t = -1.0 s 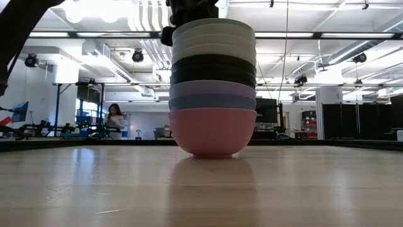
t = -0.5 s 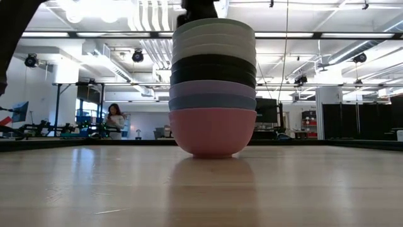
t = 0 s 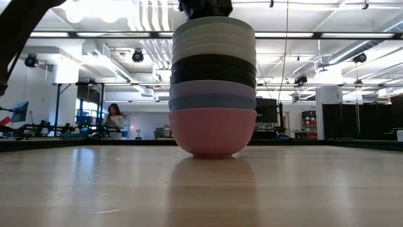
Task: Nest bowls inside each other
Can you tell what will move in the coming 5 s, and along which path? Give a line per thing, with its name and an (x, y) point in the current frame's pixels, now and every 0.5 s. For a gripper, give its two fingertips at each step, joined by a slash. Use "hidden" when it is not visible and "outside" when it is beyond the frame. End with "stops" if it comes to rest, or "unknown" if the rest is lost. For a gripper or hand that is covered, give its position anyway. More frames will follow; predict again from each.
left gripper: (210, 40)/(213, 40) outside outside outside outside outside outside (99, 38)/(98, 35) (102, 63)/(101, 60) stops
right gripper: outside outside outside outside outside outside outside (317, 33)/(319, 30) (311, 61)/(312, 58) stops

